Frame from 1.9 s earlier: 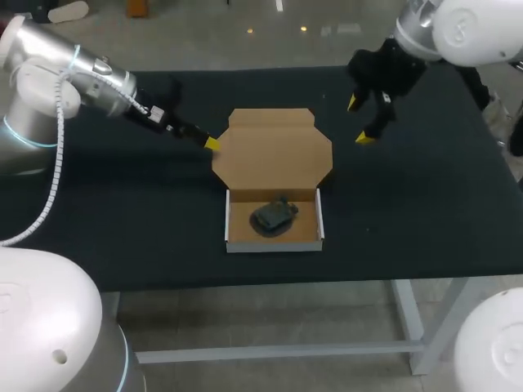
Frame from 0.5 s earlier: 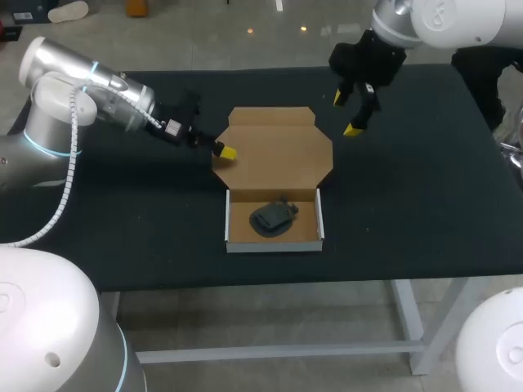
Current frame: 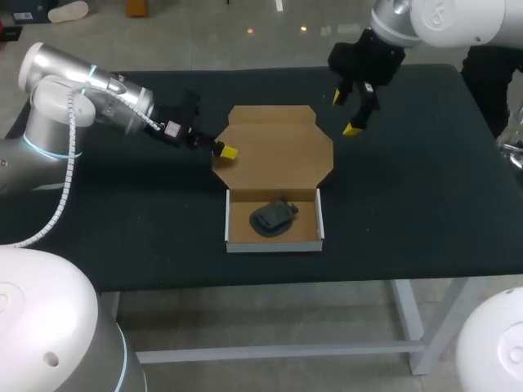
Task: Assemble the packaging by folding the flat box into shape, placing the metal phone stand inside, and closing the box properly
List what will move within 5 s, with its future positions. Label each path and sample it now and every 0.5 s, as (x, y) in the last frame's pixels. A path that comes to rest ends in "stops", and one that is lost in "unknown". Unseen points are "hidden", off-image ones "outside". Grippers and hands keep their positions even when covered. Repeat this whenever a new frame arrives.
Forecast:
white cardboard box: (273, 178) (273, 177) (273, 177) (273, 177) (273, 176) (274, 176) (275, 176) (275, 176) (277, 180) (279, 184) (280, 187)
robot's left gripper: (229, 150) (233, 150) (234, 151) (235, 150) (235, 150) (234, 150) (236, 150) (236, 150) (238, 153) (239, 160) (237, 164)
robot's right gripper: (344, 114) (344, 114) (345, 112) (344, 112) (343, 112) (341, 113) (338, 110) (339, 99) (338, 96) (337, 93) (336, 91)

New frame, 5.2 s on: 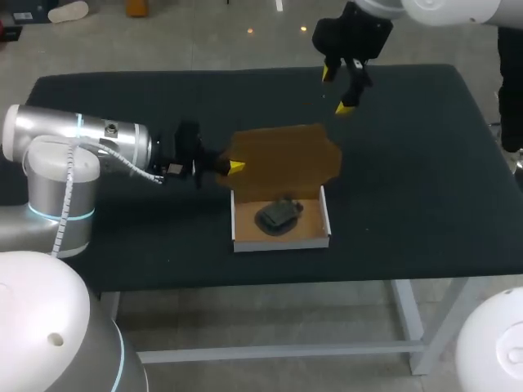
robot's right gripper: (335, 91) (332, 89) (326, 87) (319, 83) (311, 84) (297, 92) (285, 104) (280, 111) (280, 119) (281, 125) (284, 121)

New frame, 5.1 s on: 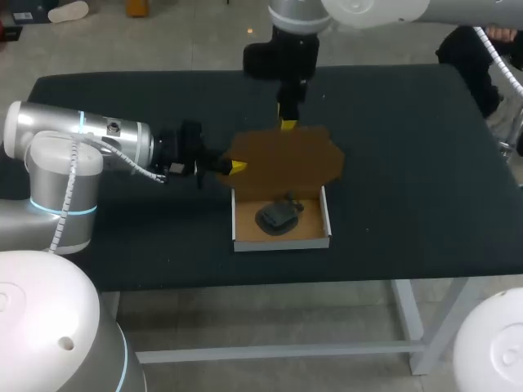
robot's right gripper: (285, 117) (288, 110) (287, 109) (284, 119) (281, 127) (282, 132) (282, 135) (281, 137) (281, 139) stops

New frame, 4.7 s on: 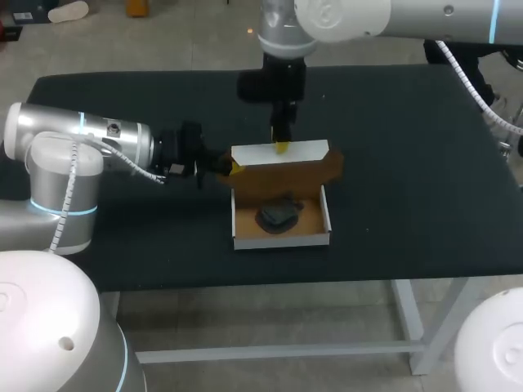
white cardboard box: (280, 194) (279, 192) (280, 193) (280, 193) (280, 193) (280, 193) (282, 197) (284, 203) (286, 207) stops
robot's left gripper: (238, 164) (238, 164) (238, 163) (238, 163) (238, 163) (238, 163) (240, 167) (241, 178) (244, 181) (243, 182) (243, 187)
robot's right gripper: (279, 140) (279, 142) (278, 140) (281, 131) (289, 113) (290, 112) (299, 110) (304, 114) (303, 116) (309, 122) (319, 132)

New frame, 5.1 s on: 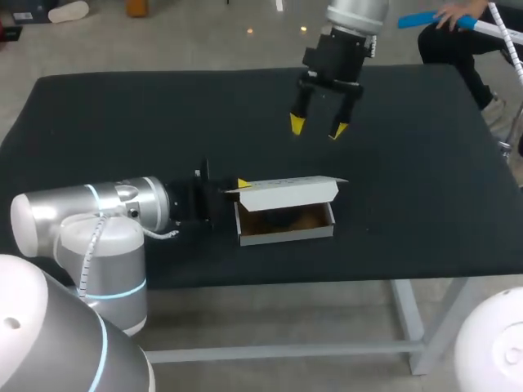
robot's left gripper: (243, 188) (243, 190) (243, 192) (243, 193) (243, 195) (243, 195) (242, 195) (239, 196) (228, 202) (204, 209) (187, 193)
robot's right gripper: (319, 131) (324, 141) (328, 155) (333, 169) (332, 177) (332, 183) (333, 187) stops

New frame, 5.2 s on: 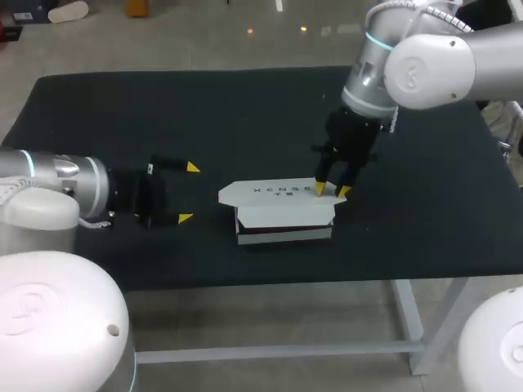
robot's left gripper: (188, 192) (188, 164) (190, 155) (191, 146) (209, 149) (213, 145) (224, 152) (227, 166) (231, 180) (233, 188) (234, 194)
robot's right gripper: (333, 191) (332, 192) (333, 192) (335, 192) (333, 193) (334, 193) (334, 194) (333, 194) (333, 195) (334, 199) (334, 201)

